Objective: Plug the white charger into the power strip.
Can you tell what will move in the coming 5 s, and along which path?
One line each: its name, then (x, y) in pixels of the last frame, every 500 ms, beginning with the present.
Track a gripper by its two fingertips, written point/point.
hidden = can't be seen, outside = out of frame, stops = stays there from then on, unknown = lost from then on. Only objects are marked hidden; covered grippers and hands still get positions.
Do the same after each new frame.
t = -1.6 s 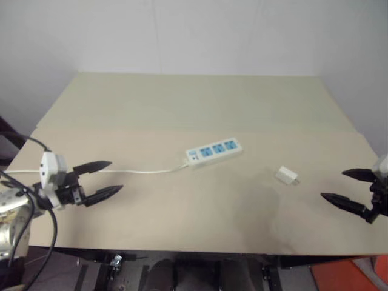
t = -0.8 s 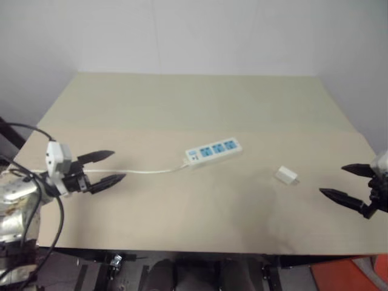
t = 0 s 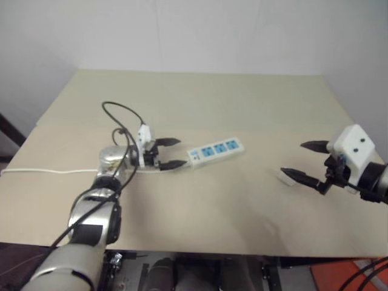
white power strip with blue sockets: (215, 152) (215, 152) (214, 154) (210, 165) (205, 168) (207, 171) (211, 172) (214, 174) stops
left gripper: (181, 141)/(187, 162) (188, 147)/(196, 165) (192, 152)/(201, 169) (185, 159)/(192, 178) (181, 163)/(186, 183) (183, 164)/(188, 185) (187, 164)/(190, 185) (190, 164)/(193, 184) stops
right gripper: (300, 145)/(280, 169) (303, 144)/(282, 167) (303, 145)/(281, 168) (292, 154)/(273, 178) (274, 159)/(260, 183) (272, 155)/(258, 178) (272, 152)/(258, 172) (273, 150)/(258, 167) (281, 159)/(267, 175) (284, 168)/(273, 180) (281, 170)/(274, 176)

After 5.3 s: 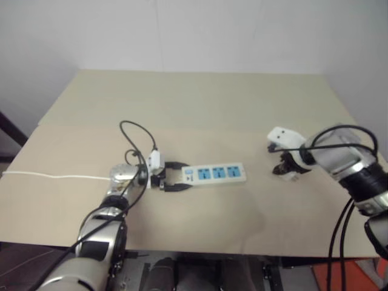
white power strip with blue sockets: (214, 174) (216, 182) (216, 183) (215, 184) (215, 184) (216, 184) stops
white charger: (286, 172) (223, 146) (210, 159) (205, 165) (204, 170) (205, 172) (206, 173) (204, 175) stops
left gripper: (191, 165)/(193, 186) (193, 171)/(195, 191) (192, 171)/(193, 192) (192, 172)/(192, 192) (192, 172)/(192, 192) (192, 173)/(193, 193) (192, 174)/(193, 194) stops
right gripper: (279, 167)/(273, 173) (216, 137)/(214, 145) (204, 150)/(202, 158) (199, 156)/(197, 165) (198, 161)/(197, 169) (200, 163)/(198, 171) (200, 164)/(199, 173) (199, 166)/(198, 176) (199, 166)/(197, 175) (199, 167)/(198, 177) (204, 164)/(200, 184)

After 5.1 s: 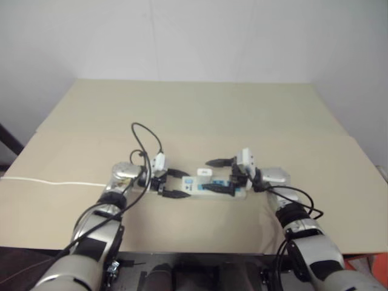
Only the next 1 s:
left gripper: (190, 175)/(192, 196) (187, 153)/(185, 181) (150, 167)/(150, 194)
right gripper: (205, 163)/(201, 186) (224, 170)/(219, 193) (276, 173)/(271, 199)

